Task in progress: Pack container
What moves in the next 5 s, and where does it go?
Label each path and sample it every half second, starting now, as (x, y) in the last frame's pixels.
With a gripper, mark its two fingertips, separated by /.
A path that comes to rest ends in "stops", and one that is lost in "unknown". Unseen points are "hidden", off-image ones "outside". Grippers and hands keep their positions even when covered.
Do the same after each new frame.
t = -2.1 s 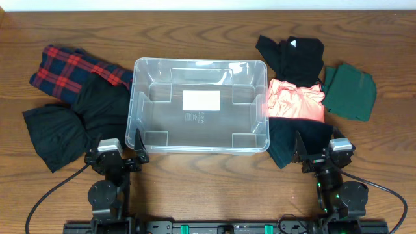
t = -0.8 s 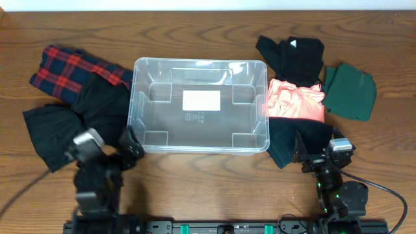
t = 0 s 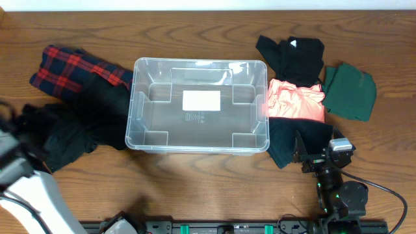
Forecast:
clear plastic bin: (198, 105) (198, 105) (198, 105) (199, 105) (203, 106) (207, 107) stops
large black garment: (79, 122) (79, 122) (80, 122) (82, 118) (56, 111) (62, 90) (143, 77) (213, 87) (217, 106) (207, 117) (207, 117)
robot's left gripper: (19, 147)/(39, 113) (21, 172)/(30, 141) (36, 160)/(45, 134) (58, 133)/(61, 128) (62, 133)/(63, 132) (38, 87)/(39, 86) (129, 64)/(130, 64) (196, 72)/(197, 71) (189, 95)/(190, 95) (156, 101)/(178, 91) (60, 91)/(78, 68)

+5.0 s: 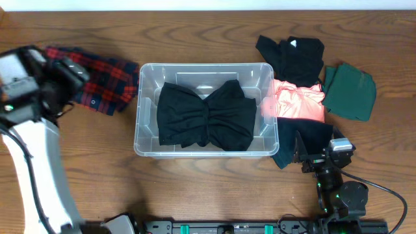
clear plastic bin: (207, 110) (207, 110) (207, 110) (207, 110) (207, 110) (207, 110) (207, 110) (207, 112) (204, 112) (200, 112) (198, 112)
large black garment: (207, 117) (207, 117) (207, 117) (207, 117) (207, 117) (207, 117) (207, 117) (206, 119) (203, 119) (199, 119) (197, 120)
red and navy plaid shirt: (87, 79) (87, 79) (87, 79) (92, 79) (82, 65) (178, 75) (229, 99) (231, 111) (228, 111) (224, 111) (222, 111)
robot's left gripper: (62, 90)/(81, 68) (55, 102)/(64, 79) (69, 96)/(74, 76) (78, 87)/(78, 86) (65, 63)/(65, 63) (168, 68)/(169, 69) (227, 93)/(228, 93) (219, 107)/(220, 107) (203, 106)/(210, 107) (188, 71)/(200, 73) (189, 95)/(199, 96)

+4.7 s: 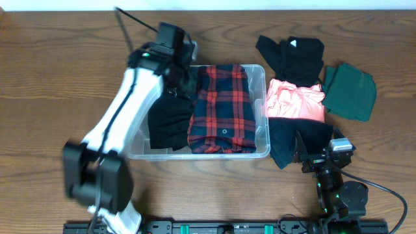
robot's left gripper: (189, 83)/(200, 85) (187, 94)/(197, 95) (216, 95)/(227, 99) (226, 118)/(237, 123) (211, 93)/(228, 99) (191, 94)/(209, 97) (185, 93)/(211, 98) (131, 47)/(174, 48) (112, 60)/(155, 57) (108, 75)/(151, 73) (23, 116)/(67, 94)
robot's right gripper: (297, 132)/(332, 128) (297, 132)/(332, 128) (297, 132)/(332, 128) (297, 132)/(332, 128) (297, 132)/(332, 128) (297, 132)/(332, 128) (296, 132)/(327, 129) (297, 121)/(328, 121) (285, 72)/(316, 75) (346, 66)/(371, 83) (369, 92)/(386, 114)

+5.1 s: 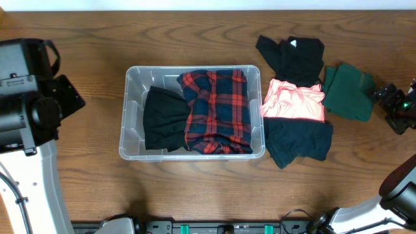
dark green garment: (349, 92) (356, 77) (363, 63) (319, 65) (199, 93) (155, 99) (157, 95) stops
black garment with white tag: (293, 60) (293, 60) (293, 60) (293, 60) (293, 60) (293, 60) (293, 60) (293, 60) (293, 60) (292, 59) (283, 57)
robot's right gripper: (370, 94)/(386, 116) (363, 106)/(369, 115) (368, 88)/(368, 88) (291, 26)/(291, 26) (155, 75)/(155, 75) (175, 83)/(175, 83) (188, 72)/(202, 67) (264, 45)/(282, 47) (331, 52)/(346, 66) (305, 56)/(313, 71) (302, 63)/(302, 63)

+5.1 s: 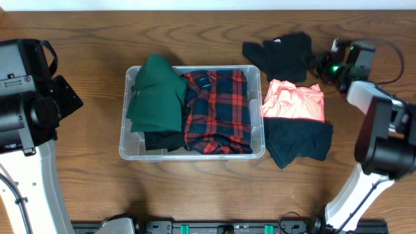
black garment with white tag: (281, 57) (246, 31) (167, 101) (191, 114) (198, 116) stops
pink garment: (294, 101) (294, 101) (294, 101) (294, 101) (294, 101) (294, 101) (291, 99) (288, 95) (283, 79) (214, 66) (193, 102)
robot's right gripper: (302, 54)/(302, 54) (255, 31)/(255, 31) (185, 91)/(185, 91) (206, 105)/(207, 104) (218, 106)/(229, 101) (284, 58)/(312, 60) (311, 99)/(331, 114) (300, 108)/(302, 109) (306, 55)/(306, 55) (215, 63)/(215, 63) (190, 108)/(190, 108)

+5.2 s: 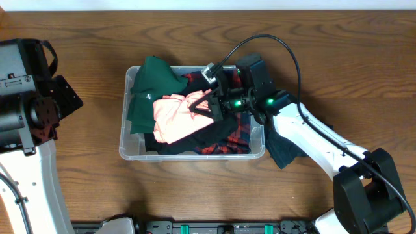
pink garment: (184, 117) (186, 118) (189, 118) (190, 119) (190, 119) (190, 119) (190, 119) (190, 123) stops
dark navy garment: (297, 140) (297, 140) (297, 140) (296, 139) (295, 124) (288, 60) (200, 75) (177, 96) (174, 104) stops
robot's right gripper: (192, 110)/(192, 110) (202, 118)/(215, 110) (306, 73)/(329, 86) (316, 125)/(337, 147) (311, 126)/(314, 130) (313, 51)/(313, 51) (221, 68)/(221, 68) (199, 98)/(199, 98) (214, 93)/(240, 92) (251, 91)/(279, 84) (266, 103)/(299, 89)

